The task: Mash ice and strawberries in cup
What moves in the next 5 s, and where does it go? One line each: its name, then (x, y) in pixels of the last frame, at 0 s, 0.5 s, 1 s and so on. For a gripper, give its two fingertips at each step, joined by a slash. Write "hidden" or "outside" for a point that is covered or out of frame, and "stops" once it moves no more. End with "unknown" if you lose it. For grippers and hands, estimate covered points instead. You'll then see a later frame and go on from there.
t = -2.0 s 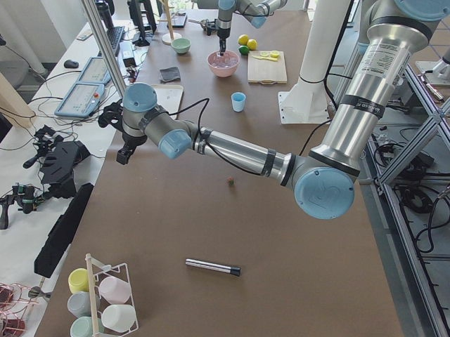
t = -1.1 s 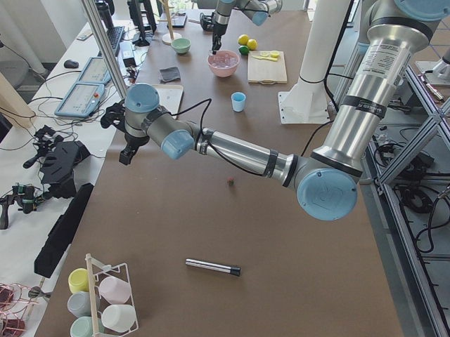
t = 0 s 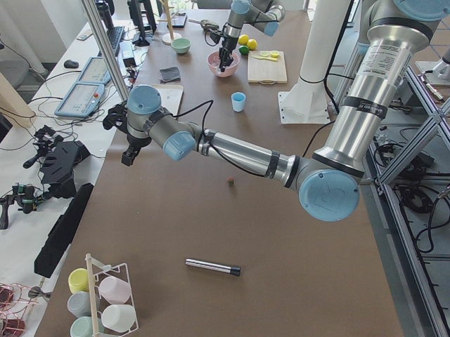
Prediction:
ice cube: (220, 71) (223, 78) (227, 83) (232, 87) (234, 89) hidden hidden hidden hidden hidden hidden
robot's left gripper: (130, 163)/(144, 144) (130, 163)/(144, 145) (130, 164)/(144, 145) (131, 165)/(145, 146) (133, 167)/(146, 148) (133, 168)/(146, 149) (133, 168)/(146, 149) (134, 163)/(147, 144) (141, 156)/(154, 137) (154, 153)/(166, 135) (166, 153)/(177, 136)
robot's right gripper: (220, 71)/(218, 69) (224, 79)/(222, 77) (228, 82)/(226, 80) (233, 86)/(231, 84) (236, 89)/(234, 87) (237, 91)/(234, 89) (239, 91)/(231, 84) (223, 76)/(216, 69) (200, 46)/(195, 40) (193, 23)/(191, 17) (195, 9)/(194, 2)

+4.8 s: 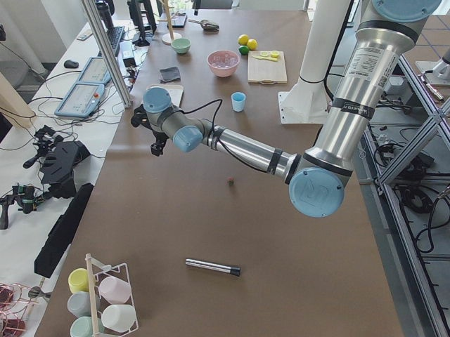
robot's left gripper: (161, 153)/(171, 135) (174, 155)/(185, 139) (195, 160)/(207, 146) (203, 164)/(217, 153) (207, 177)/(224, 168) (211, 186)/(229, 178) (215, 184)/(233, 177) (220, 183)/(236, 177) (224, 184)/(234, 180) (226, 183)/(232, 181) (218, 173)/(224, 171)
robot's right gripper: (193, 14)/(192, 8) (197, 6)/outside (198, 3)/outside (197, 4)/outside (196, 5)/outside (196, 6)/outside (197, 6)/outside (198, 6)/outside (199, 8)/outside stops

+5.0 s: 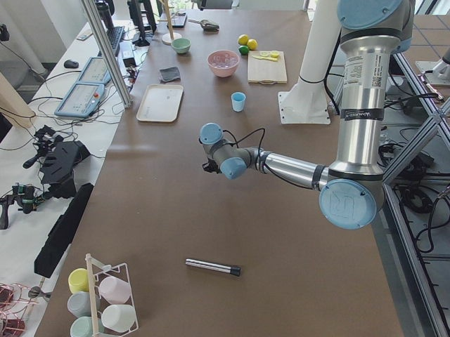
robot's left gripper: (217, 172)/(223, 170) (205, 144)/(211, 142) (204, 115)/(210, 112) (212, 96)/(217, 93) (225, 91)/(229, 88) (235, 90)/(239, 87) (233, 95)/(237, 92) (232, 96)/(236, 93) (232, 95)/(239, 90) (225, 94)/(237, 85) (203, 104)/(216, 92)

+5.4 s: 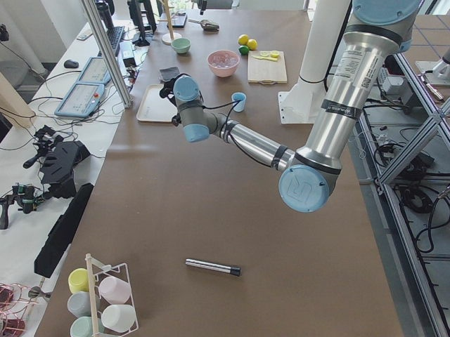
robot's left gripper: (181, 121)/(194, 107) (160, 158)/(174, 141) (156, 194)/(165, 173) (160, 227)/(165, 203) (169, 254)/(176, 230) (177, 267)/(186, 243) (183, 265)/(192, 244) (189, 268)/(197, 249) (191, 270)/(198, 253) stops

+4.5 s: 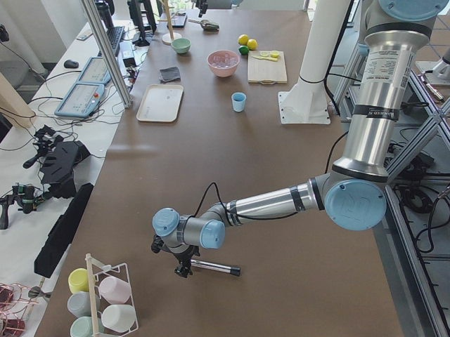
steel muddler with black tip: (213, 267) (213, 267) (212, 266) (199, 250) (185, 235) (177, 209) (173, 176) (170, 142) hidden hidden hidden
robot's left gripper: (191, 273)/(198, 256) (192, 272)/(199, 255) (195, 268)/(198, 260) (188, 262)/(192, 255) (167, 240)/(171, 234) (156, 197)/(161, 192) (147, 151)/(153, 146) (152, 122)/(157, 118) (173, 100)/(179, 97) (189, 81)/(194, 77) (195, 72)/(200, 68)
robot's right gripper: (197, 16)/(194, 6) (197, 16)/(194, 6) (197, 16)/(194, 6) (197, 16)/(194, 6) (197, 14)/(193, 5) (197, 14)/(194, 5) (197, 16)/(195, 6) (199, 16)/(197, 6) (200, 14)/(198, 3) (202, 10)/outside (204, 7)/outside

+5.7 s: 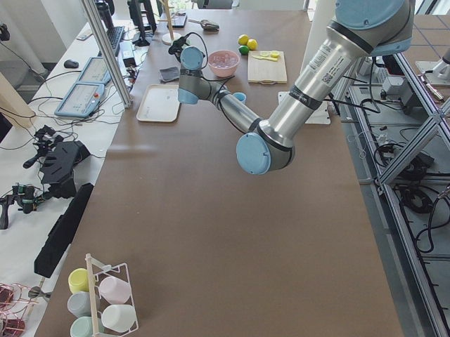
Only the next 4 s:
steel muddler with black tip: hidden hidden hidden (225, 80) (232, 80) (235, 81) (234, 84) (234, 86) (234, 89)
robot's left gripper: (190, 69)/(194, 65) (202, 67)/(205, 63) (209, 62)/(214, 59) (214, 64)/(219, 62) (224, 64)/(229, 63) (227, 64)/(232, 63) (224, 65)/(229, 63) (223, 68)/(228, 67) (224, 70)/(229, 68)

